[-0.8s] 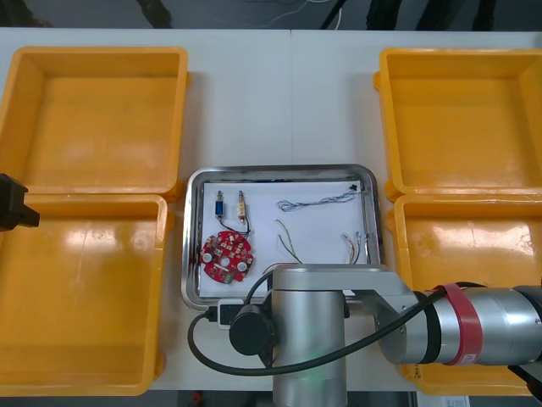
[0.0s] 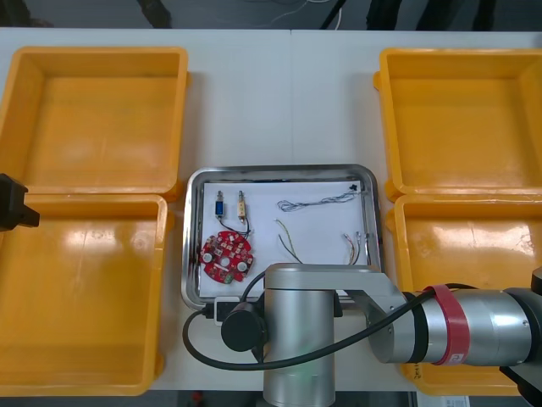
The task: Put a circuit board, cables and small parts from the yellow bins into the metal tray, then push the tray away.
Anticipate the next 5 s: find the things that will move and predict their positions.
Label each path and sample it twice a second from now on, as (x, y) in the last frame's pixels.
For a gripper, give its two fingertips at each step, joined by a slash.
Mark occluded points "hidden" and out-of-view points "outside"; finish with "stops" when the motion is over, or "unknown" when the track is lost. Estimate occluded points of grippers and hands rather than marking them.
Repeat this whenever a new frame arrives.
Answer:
metal tray: (283, 237) (283, 230) (281, 222) (280, 208) (281, 184) (282, 157) (284, 140) (284, 122) (283, 104) (280, 95) (281, 93)
right gripper: (284, 302)/(284, 311) (284, 296)/(284, 305) (282, 289)/(282, 298) (280, 274)/(280, 283) (280, 245)/(280, 254) (281, 215)/(281, 224) (283, 195)/(283, 204) (283, 175)/(283, 184) (283, 154)/(283, 164) (283, 144)/(283, 153) (284, 142)/(284, 152)

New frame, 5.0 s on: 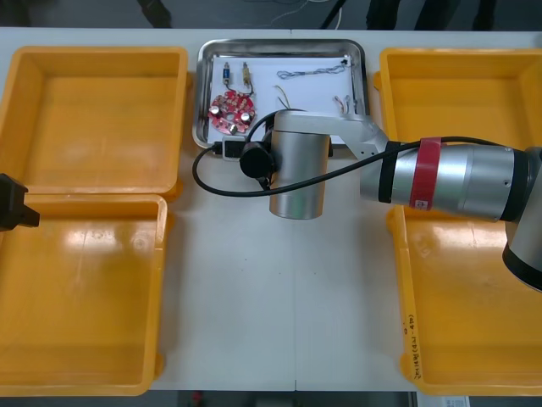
right gripper: (284, 142)/(284, 152) (279, 145)/(278, 154) (268, 157)/(268, 167) (310, 160)/(309, 170) (375, 166)/(375, 177) (463, 180)/(465, 191) (500, 198)/(502, 210) (507, 201)/(509, 213) (513, 204)/(514, 216) stops

